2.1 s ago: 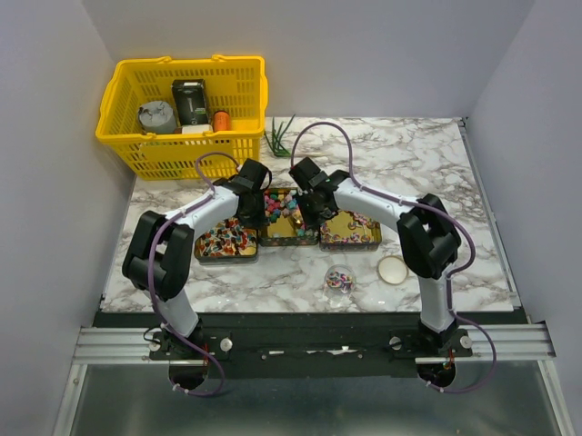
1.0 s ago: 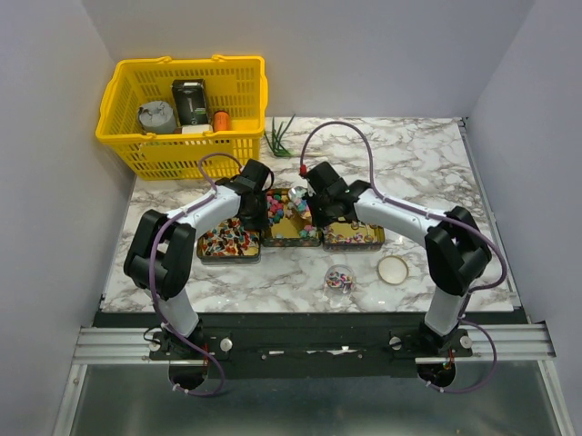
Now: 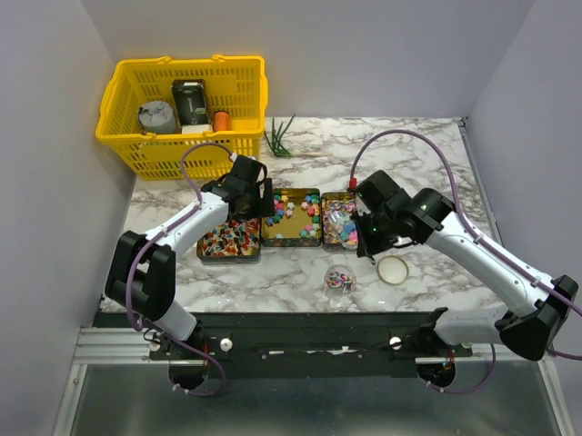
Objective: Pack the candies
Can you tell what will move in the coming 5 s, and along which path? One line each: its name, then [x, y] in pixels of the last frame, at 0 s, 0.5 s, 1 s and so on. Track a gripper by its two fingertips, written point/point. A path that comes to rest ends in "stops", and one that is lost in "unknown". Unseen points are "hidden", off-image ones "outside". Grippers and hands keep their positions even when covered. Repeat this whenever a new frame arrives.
metal scoop: [346, 230] [356, 276] [353, 286] [353, 292] [351, 290] [340, 253] [327, 242] [314, 231] [304, 223] [301, 219] [295, 212]
robot's right gripper: [361, 253]/[361, 253] [374, 295]/[374, 295] [370, 304]/[370, 304] [373, 316]/[373, 316] [372, 317]/[372, 317] [357, 276]/[357, 276] [339, 242]/[339, 242] [323, 235]/[324, 235] [319, 235]/[319, 235] [317, 231]/[318, 231] [312, 225]/[312, 225]

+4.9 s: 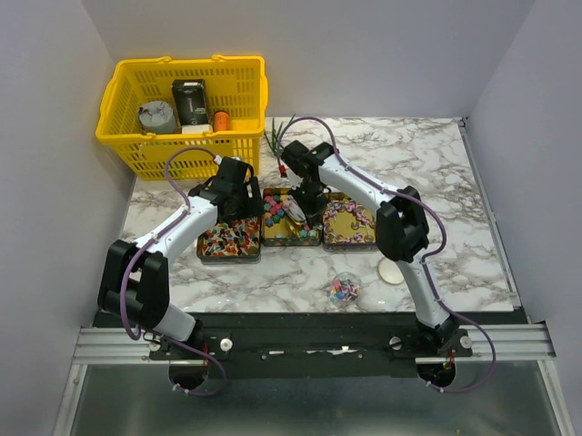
metal scoop: [296, 213] [294, 211] [293, 209] [300, 214] [313, 223] [332, 243] [355, 278] [358, 294] [360, 303] [361, 313] [358, 313]
robot's left gripper: [235, 217]/[260, 211] [235, 217]/[260, 211] [235, 218]/[260, 212] [235, 218]/[260, 212] [234, 218]/[260, 212] [234, 216]/[259, 210] [234, 216]/[259, 211] [234, 217]/[259, 212] [234, 217]/[259, 212] [234, 217]/[259, 212] [217, 212]/[245, 205]
robot's right gripper: [312, 226]/[312, 226] [309, 224]/[309, 224] [306, 224]/[306, 224] [317, 229]/[317, 229] [322, 235]/[322, 235] [354, 264]/[355, 264] [376, 302]/[376, 302] [378, 316]/[378, 315] [376, 329]/[376, 329] [375, 334]/[375, 334] [366, 332]/[367, 332]

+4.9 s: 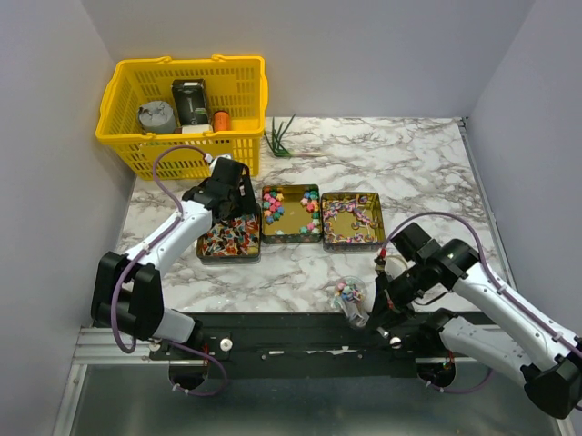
metal scoop: [358, 313] [356, 311] [342, 277] [330, 253] [316, 244] [298, 237] [297, 221] [310, 209] [308, 189] [296, 187] [296, 193]
tin of lollipops: [228, 233] [228, 233] [228, 233] [230, 231] [237, 223] [259, 218] [274, 216] [281, 215] stops
tin of colourful star candies: [291, 213] [291, 213] [291, 213] [292, 213] [298, 213] [318, 209] [333, 207] [340, 207] stops
tin of pink swirl candies: [352, 221] [352, 221] [352, 221] [353, 221] [360, 219] [380, 216] [394, 214] [401, 213] stops
robot's left gripper: [223, 214]/[250, 207] [188, 217]/[215, 205] [186, 229]/[208, 218] [197, 239]/[208, 234] [207, 228]/[211, 226] [235, 225]/[239, 224] [249, 222]/[249, 222] [254, 221]/[257, 221] [248, 206]/[272, 205] [259, 192]/[285, 193] [255, 186]/[280, 185]
robot's right gripper: [368, 331]/[368, 332] [362, 326]/[362, 326] [351, 289]/[351, 289] [339, 270]/[339, 270] [328, 263]/[328, 263] [307, 251]/[307, 251] [306, 241]/[306, 241] [330, 225]/[330, 225] [338, 202]/[338, 202] [325, 205]/[325, 205] [325, 210]/[325, 210]

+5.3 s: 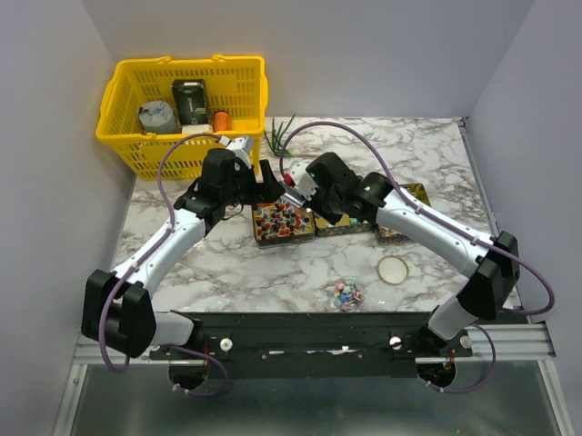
metal scoop: [296, 197] [303, 202] [304, 208] [301, 207] [298, 216] [292, 223] [283, 223] [278, 217] [273, 213] [269, 204] [271, 201]
robot's left gripper: [260, 190]/[284, 189] [268, 198]/[288, 198] [249, 198]/[274, 195] [232, 211]/[252, 205] [235, 219]/[252, 214] [237, 219]/[251, 216] [239, 219]/[252, 215] [240, 219]/[253, 216] [246, 224]/[255, 220] stops
robot's right gripper: [323, 212]/[323, 212] [328, 207]/[328, 207] [323, 210]/[323, 210] [318, 208]/[318, 208] [318, 215]/[318, 214] [310, 222]/[310, 222] [298, 225]/[299, 225] [295, 225]/[295, 225] [289, 223]/[289, 223] [288, 223]/[288, 223] [292, 219]/[292, 219]

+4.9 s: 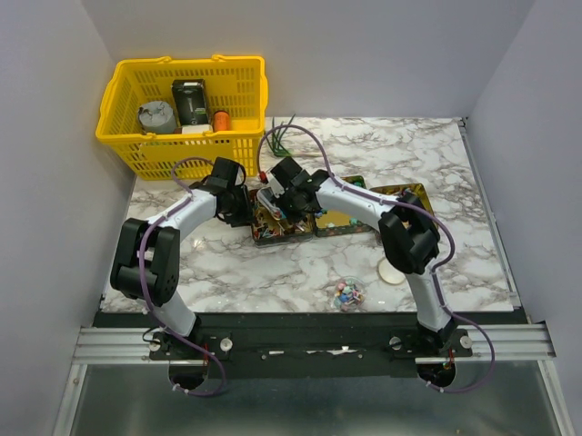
metal scoop: [270, 203] [274, 193] [283, 201] [310, 225] [341, 259] [355, 288] [356, 302] [354, 307] [349, 298] [334, 258] [309, 220]
robot's left gripper: [250, 224]/[257, 221] [242, 208]/[261, 201] [244, 194]/[266, 187] [246, 200]/[267, 193] [247, 207]/[268, 201] [247, 211]/[268, 204] [247, 212]/[268, 205] [247, 212]/[268, 206] [246, 212]/[267, 206] [248, 202]/[270, 196] [266, 189]/[285, 183]
robot's right gripper: [291, 221]/[291, 221] [294, 213]/[294, 213] [304, 215]/[304, 215] [330, 244]/[330, 244] [365, 285]/[365, 285] [374, 309]/[374, 309] [371, 328]/[371, 328] [365, 322]/[365, 322] [362, 322]/[362, 322] [347, 272]/[347, 272] [324, 237]/[324, 237]

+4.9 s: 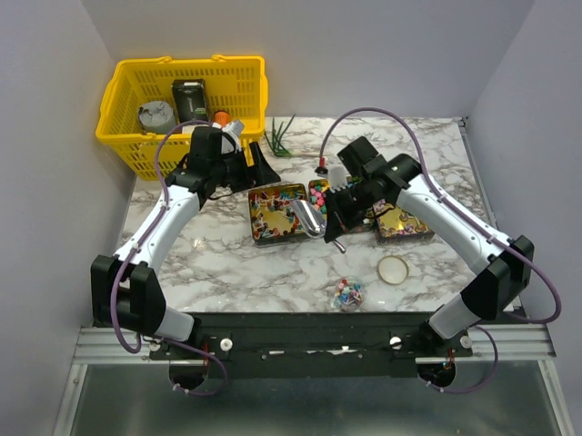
metal scoop: [310, 220] [305, 220] [304, 222] [305, 223] [307, 223] [307, 219] [306, 215] [288, 200] [280, 216] [285, 221] [290, 220]
robot's left gripper: [259, 184]/[279, 178] [279, 205]/[292, 201] [293, 216]/[293, 216] [293, 218]/[293, 218] [294, 219]/[294, 219] [292, 220]/[292, 220] [274, 221]/[287, 212] [235, 198]/[258, 189] [232, 217]/[256, 208] [237, 225]/[254, 219] [247, 231]/[255, 229]
robot's right gripper: [327, 240]/[328, 240] [322, 235]/[322, 235] [326, 233]/[326, 233] [330, 236]/[343, 217] [331, 232]/[338, 222] [331, 234]/[331, 234] [327, 227]/[327, 227] [308, 215]/[308, 215] [286, 229]/[286, 229] [288, 230]/[288, 230] [292, 230]/[292, 230]

